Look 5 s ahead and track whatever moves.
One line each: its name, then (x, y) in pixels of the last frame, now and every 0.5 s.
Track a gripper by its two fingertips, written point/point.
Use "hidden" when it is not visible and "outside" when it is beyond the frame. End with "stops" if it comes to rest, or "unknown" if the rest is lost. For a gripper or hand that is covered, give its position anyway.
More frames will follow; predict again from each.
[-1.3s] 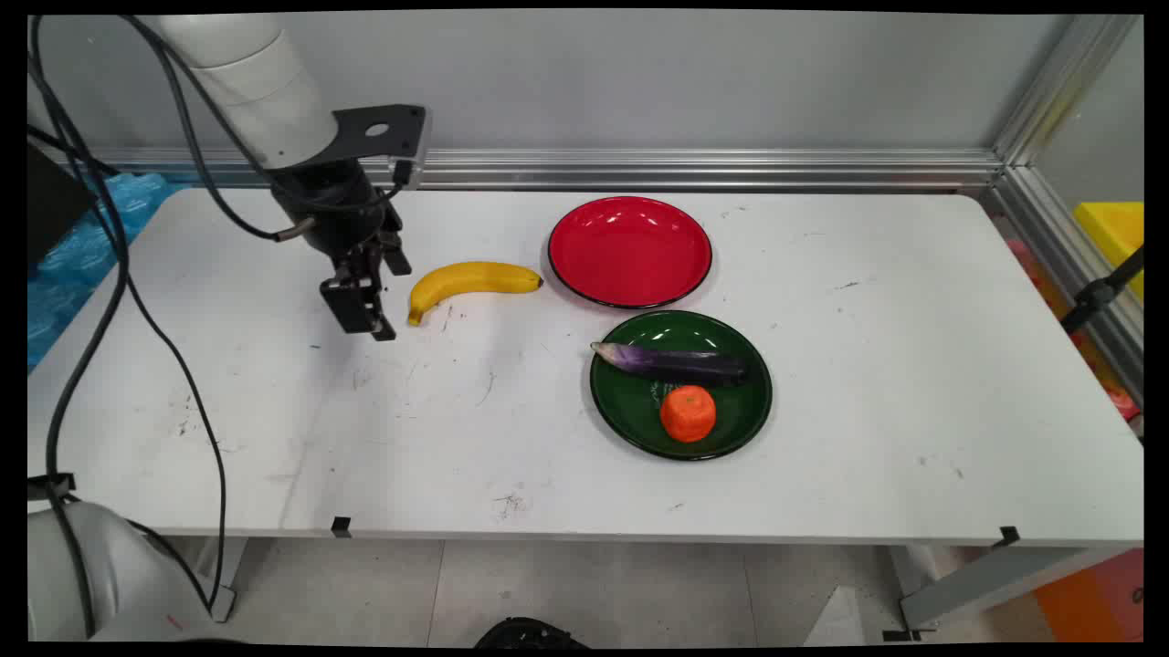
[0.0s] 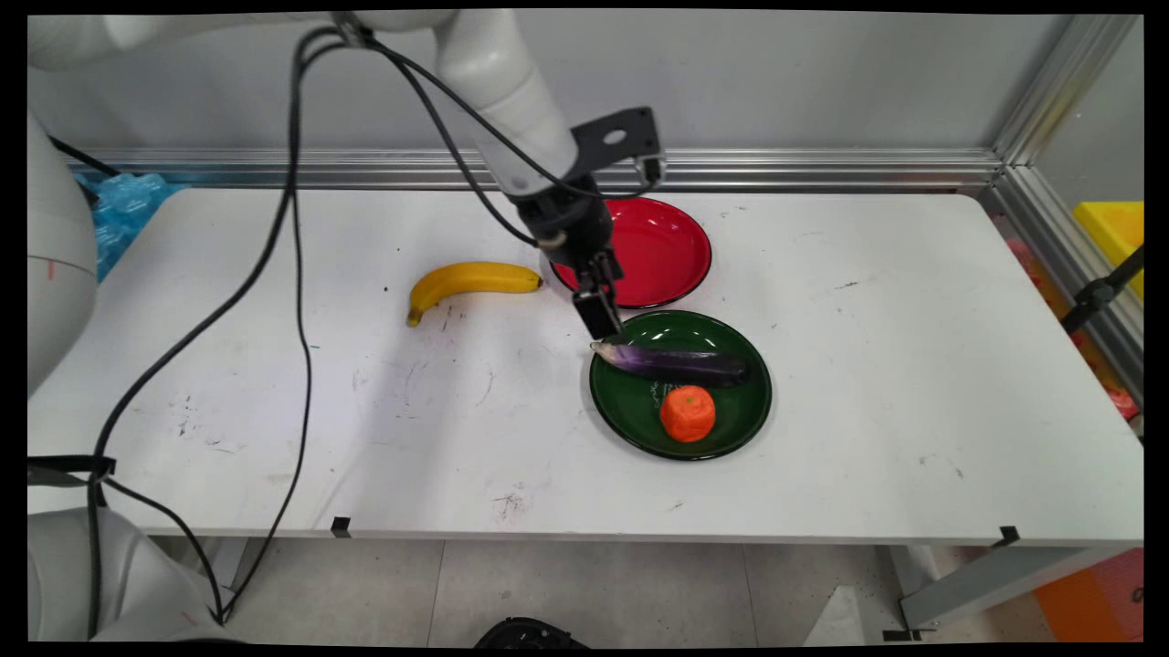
purple eggplant: (672, 365) (672, 365) (672, 365) (672, 365) (675, 364) (671, 350) (647, 320) (584, 295) (536, 296) (511, 307) (508, 318)
robot gripper: (608, 336)/(616, 277) (633, 360)/(641, 304) (648, 384)/(656, 330) (651, 392)/(657, 342) (656, 381)/(659, 353) (658, 365)/(659, 343) (633, 333)/(636, 311) (567, 306)/(571, 284) (517, 305)/(522, 285) (492, 316)/(497, 296) (490, 327)/(495, 307)

